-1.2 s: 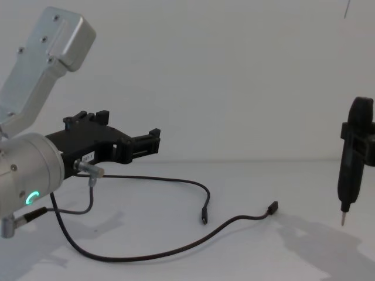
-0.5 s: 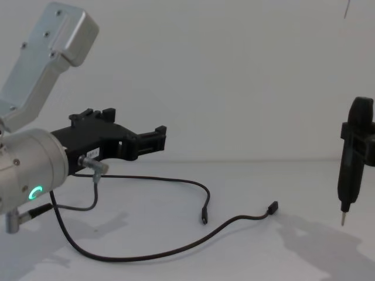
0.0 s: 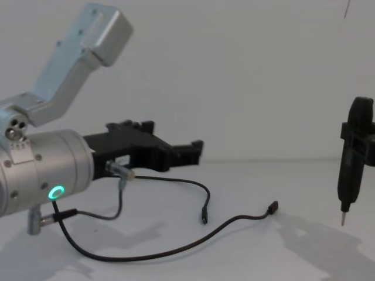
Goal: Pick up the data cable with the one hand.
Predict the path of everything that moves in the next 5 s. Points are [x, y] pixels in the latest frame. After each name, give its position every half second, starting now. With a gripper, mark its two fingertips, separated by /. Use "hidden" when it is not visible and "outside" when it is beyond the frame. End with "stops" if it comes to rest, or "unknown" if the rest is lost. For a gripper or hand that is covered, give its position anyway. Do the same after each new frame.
black data cable: [154, 218] [154, 218] [154, 218] [154, 218] [154, 218] [155, 218] [156, 219] [154, 213] [151, 208] stops
black electric screwdriver: [354, 156] [354, 156] [354, 156] [354, 156] [354, 156] [354, 156] [354, 156] [354, 156] [354, 156] [352, 147] [342, 136]
left gripper: [148, 129]/[197, 152] [173, 169]/[220, 196] [188, 188]/[233, 215] [204, 196]/[247, 221] [215, 204]/[245, 225] [231, 214]/[245, 224] [240, 218]/[247, 222] [233, 204]/[240, 208] [223, 190]/[229, 194] [219, 184]/[224, 188] [218, 183]/[223, 187]
right gripper: [346, 131]/[362, 129] [346, 131]/[362, 129] [346, 131]/[362, 129] [346, 131]/[362, 129] [346, 131]/[362, 129] [346, 131]/[362, 129] [346, 131]/[362, 129] [346, 131]/[362, 129] [346, 131]/[362, 129] [344, 123]/[361, 121] [336, 111]/[352, 110]

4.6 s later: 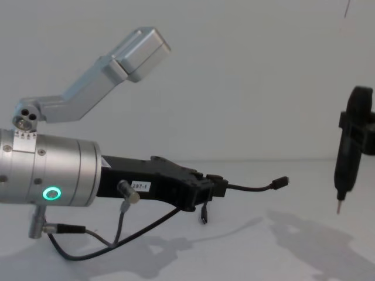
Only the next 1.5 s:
black electric screwdriver: [352, 145] [340, 134] [329, 123] [317, 111]
right gripper: [344, 121]/[360, 119] [334, 109]/[350, 108] [324, 97]/[340, 97] [313, 85]/[330, 85]

